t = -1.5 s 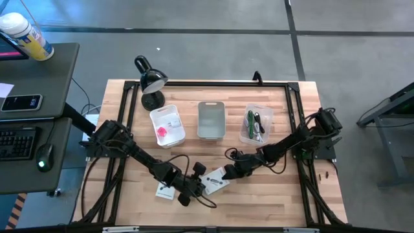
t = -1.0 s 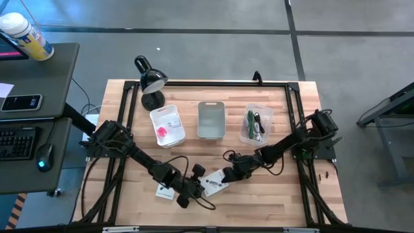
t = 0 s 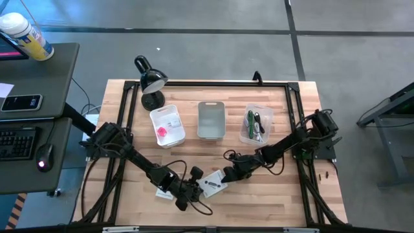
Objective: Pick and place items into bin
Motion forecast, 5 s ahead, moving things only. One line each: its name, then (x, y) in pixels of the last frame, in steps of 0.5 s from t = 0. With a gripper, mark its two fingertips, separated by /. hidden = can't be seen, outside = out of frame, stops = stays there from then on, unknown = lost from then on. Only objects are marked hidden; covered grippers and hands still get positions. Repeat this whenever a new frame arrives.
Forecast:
white packet with dark pen picture: (212, 184) (211, 184) (210, 184) (210, 182) (210, 180) (210, 179) (210, 177) (211, 176) (220, 154) (224, 130) (224, 115)
robot's right gripper: (222, 182)/(225, 182) (219, 183)/(221, 182) (218, 184)/(220, 183) (217, 181)/(218, 181) (217, 180)/(218, 179) (217, 180)/(218, 179) (217, 179)/(217, 179) (218, 177)/(219, 176) (226, 158)/(227, 158) (234, 130)/(235, 130) (230, 120)/(231, 119)

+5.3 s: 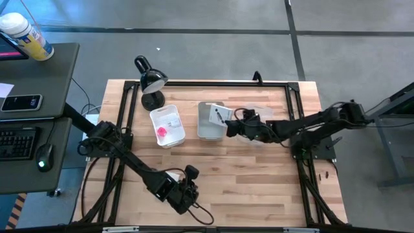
white packet with dark pen picture: (221, 115) (214, 115) (211, 113) (212, 116) (214, 120) (212, 124) stops
robot's left gripper: (197, 187)/(197, 187) (196, 188)/(196, 188) (195, 187)/(195, 187) (194, 185)/(194, 185) (195, 185)/(195, 185) (195, 185)/(195, 185) (192, 181)/(192, 181) (169, 176)/(169, 176) (156, 186)/(156, 186) (158, 190)/(158, 190) (170, 185)/(170, 185)
robot's right gripper: (226, 121)/(227, 121) (219, 121)/(220, 120) (214, 117)/(216, 116) (214, 118)/(216, 118) (214, 118)/(217, 118) (211, 113)/(215, 112) (205, 113)/(209, 111) (202, 139)/(205, 136) (208, 168)/(210, 163) (211, 175)/(213, 170) (215, 175)/(217, 170)

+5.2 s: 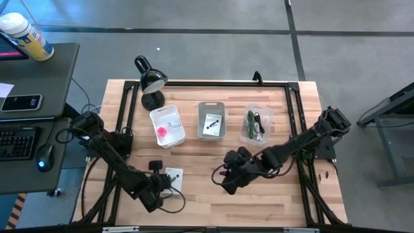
white packet with dark pen picture: (173, 181) (174, 181) (180, 179) (189, 175) (192, 175) (196, 175) (201, 172) stops
robot's left gripper: (168, 182)/(168, 182) (162, 182)/(162, 182) (170, 182)/(170, 182) (185, 174)/(185, 174) (178, 176)/(178, 176) (183, 179)/(183, 179) (192, 174)/(192, 174) stops
robot's right gripper: (220, 173)/(222, 169) (220, 175)/(222, 171) (219, 176)/(222, 171) (228, 176)/(232, 173) (230, 180)/(233, 177) (228, 179)/(232, 176) (224, 184)/(228, 181) (218, 187)/(222, 184) (205, 187)/(207, 183) (204, 181)/(207, 178) (217, 183)/(219, 178)

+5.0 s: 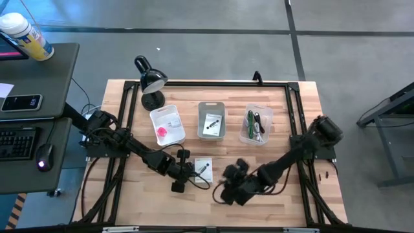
robot's right gripper: (217, 183)/(219, 178) (225, 166)/(226, 163) (226, 141)/(226, 140) (234, 147)/(234, 146) (225, 163)/(226, 162) (216, 172)/(219, 171) (217, 170)/(221, 169) (212, 170)/(216, 169) (211, 172)/(215, 171) stops

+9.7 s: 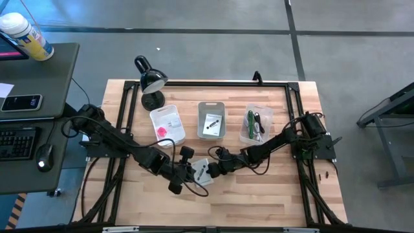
white packet with dark pen picture: (201, 173) (201, 173) (201, 172) (201, 173) (200, 175) (205, 155) (210, 135) (215, 115) (214, 116) (211, 118) (213, 123)
robot's left gripper: (196, 171)/(196, 171) (194, 170)/(194, 171) (193, 170)/(193, 170) (192, 170)/(192, 170) (186, 166)/(186, 166) (164, 161)/(164, 161) (160, 169)/(160, 169) (169, 172)/(169, 172) (172, 175)/(172, 175) stops
robot's right gripper: (207, 171)/(209, 171) (207, 171)/(209, 171) (207, 171)/(209, 171) (207, 172)/(208, 171) (204, 175)/(205, 174) (202, 171)/(202, 171) (211, 141)/(212, 141) (220, 116)/(221, 116) (218, 116)/(220, 116) (214, 118)/(216, 118) (213, 116)/(217, 115)

